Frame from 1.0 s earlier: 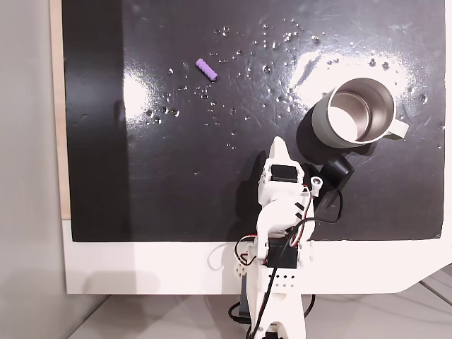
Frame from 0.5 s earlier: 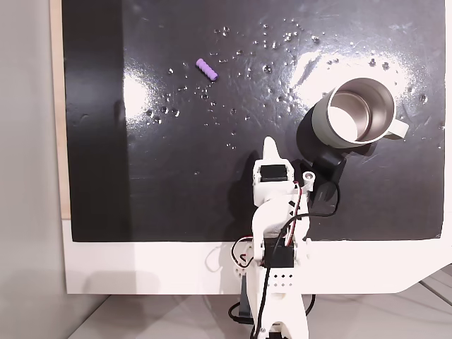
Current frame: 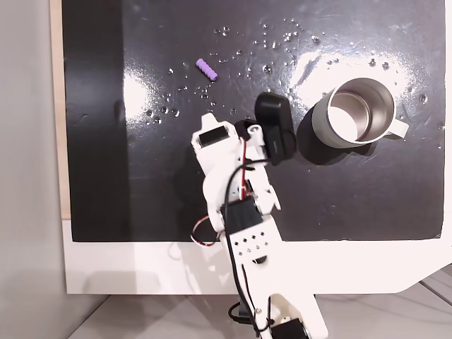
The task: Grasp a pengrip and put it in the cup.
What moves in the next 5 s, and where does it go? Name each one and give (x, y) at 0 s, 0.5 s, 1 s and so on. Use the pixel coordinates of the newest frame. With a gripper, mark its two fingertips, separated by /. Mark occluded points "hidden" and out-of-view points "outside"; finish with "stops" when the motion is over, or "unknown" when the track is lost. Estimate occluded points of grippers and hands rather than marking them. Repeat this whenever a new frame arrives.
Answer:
purple pen grip: (207, 70) (207, 70) hidden hidden hidden hidden hidden hidden hidden hidden (350, 114)
gripper: (207, 118)/(207, 118) (170, 93)/(170, 93) (176, 76)/(176, 76) (205, 68)/(213, 45) (204, 78)/(213, 50) (204, 79)/(210, 63) (201, 70)/(201, 70) (227, 96)/(227, 95) (317, 111)/(317, 111) (363, 113)/(363, 112) (368, 109)/(378, 61)

